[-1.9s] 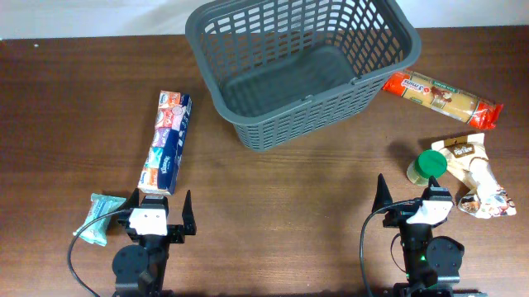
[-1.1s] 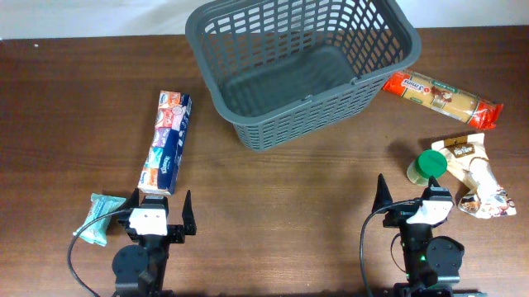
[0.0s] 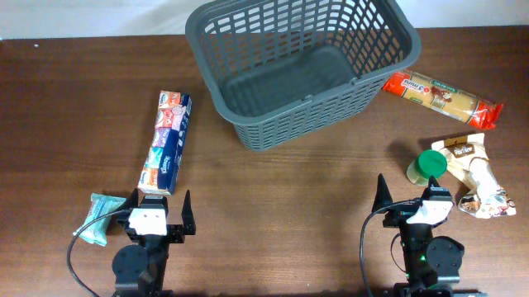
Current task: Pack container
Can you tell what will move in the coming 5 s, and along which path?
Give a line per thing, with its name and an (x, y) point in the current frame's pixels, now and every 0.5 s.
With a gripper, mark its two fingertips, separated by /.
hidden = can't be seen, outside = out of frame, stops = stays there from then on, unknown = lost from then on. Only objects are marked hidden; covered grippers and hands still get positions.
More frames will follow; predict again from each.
robot's left gripper: (142, 191)/(186, 192) (146, 186)/(191, 190) (189, 186)/(225, 206) (189, 166)/(227, 198) (190, 157)/(229, 196) (212, 142)/(260, 171) (241, 140)/(290, 159) (273, 169)/(324, 187) (293, 183)/(337, 203) (296, 193)/(339, 212) (291, 193)/(334, 213)
robot's right gripper: (383, 176)/(426, 178) (383, 176)/(426, 177) (366, 180)/(406, 174) (374, 160)/(420, 148) (378, 147)/(425, 138) (417, 108)/(479, 94) (424, 89)/(486, 83) (381, 35)/(430, 23) (373, 39)/(418, 25) (368, 39)/(411, 25) (370, 18)/(414, 12)

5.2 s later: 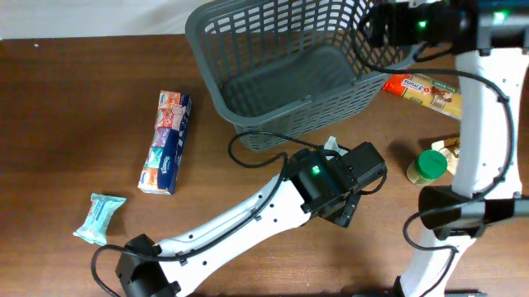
grey plastic basket: (303, 69) (303, 69) (303, 69) (303, 69) (303, 69) (303, 68) (304, 63) (306, 61) stops
robot's left gripper: (294, 187)/(337, 206) (287, 178)/(331, 196) (279, 159)/(324, 171) (309, 157)/(310, 157) (312, 143)/(312, 143) (295, 130)/(295, 130) (282, 122)/(282, 122) (273, 117)/(273, 117) (260, 114)/(260, 114) (254, 112)/(254, 112) (239, 109)/(239, 109)
robot's right gripper: (359, 29)/(401, 23) (341, 45)/(382, 38) (349, 45)/(387, 38) (373, 41)/(373, 41) (386, 44)/(386, 44) (387, 55)/(387, 55) (385, 60)/(385, 60) (381, 63)/(381, 63) (380, 66)/(380, 66) (373, 68)/(373, 68) (368, 69)/(368, 69)

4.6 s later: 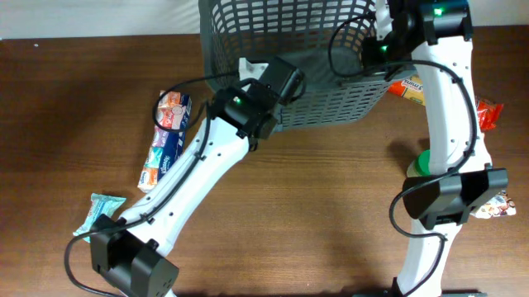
robot's left gripper: (250, 111)/(250, 111) (238, 109)/(238, 109) (225, 110)/(245, 108) (210, 114)/(257, 111) (128, 131)/(187, 116) (41, 178)/(99, 142) stops
robot's right gripper: (371, 68)/(371, 68) (368, 69)/(368, 69) (354, 66)/(378, 64) (344, 37)/(390, 32) (487, 18)/outside (489, 75)/outside (451, 106)/(490, 134) (438, 147)/(475, 174) (444, 147)/(481, 178) (422, 153)/(454, 181) (422, 136)/(454, 162)

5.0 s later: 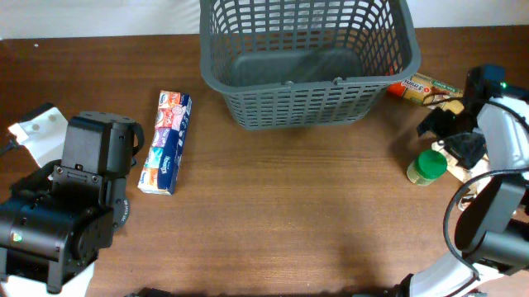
green-lidded jar: (427, 167) (427, 167) (427, 167) (427, 167) (425, 167) (423, 167) (420, 166) (433, 155) (499, 90) hidden hidden
robot's right gripper: (422, 136)/(454, 162) (420, 146)/(454, 170) (413, 151)/(446, 175) (410, 160)/(442, 184) (402, 158)/(434, 180) (400, 157)/(433, 178) (409, 162)/(426, 172) (416, 166)/(432, 175) (508, 73)/(527, 88) (439, 3)/(461, 14) outside

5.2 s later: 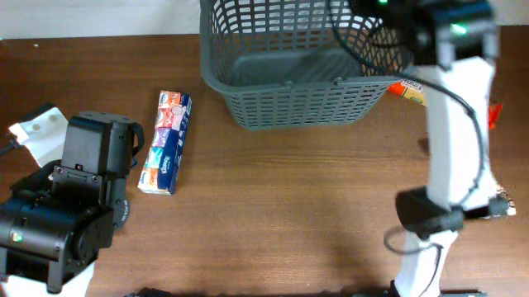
green-lidded jar: hidden hidden (336, 52) (337, 62) (337, 66) (336, 69) (335, 72) hidden hidden hidden (331, 78)
robot's right gripper: outside (328, 26)/(348, 27) (337, 47)/(356, 48) (333, 55)/(351, 56) (331, 62)/(349, 64) (331, 62)/(349, 64) (330, 67)/(348, 69) (329, 79)/(347, 80) (326, 78)/(348, 79) (324, 78)/(350, 79) (335, 43)/(365, 45)

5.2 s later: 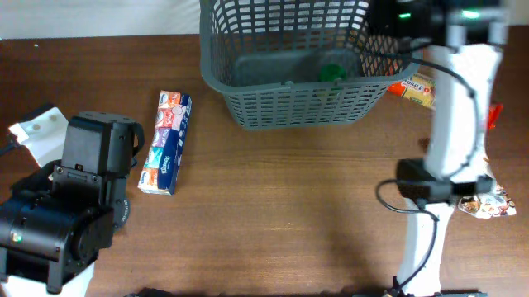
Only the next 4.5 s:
cream and brown food pouch: (475, 175) (475, 175) (475, 175) (475, 175) (475, 175) (475, 175) (475, 175) (475, 175) (473, 176) (474, 162)
robot's right gripper: (371, 17)/(411, 24) (485, 13)/outside (483, 118)/(513, 153) outside (517, 146)/outside (472, 136)/(517, 133) (465, 169)/(505, 171) (463, 175)/(502, 177) (455, 181)/(492, 183) (475, 178)/(475, 178)

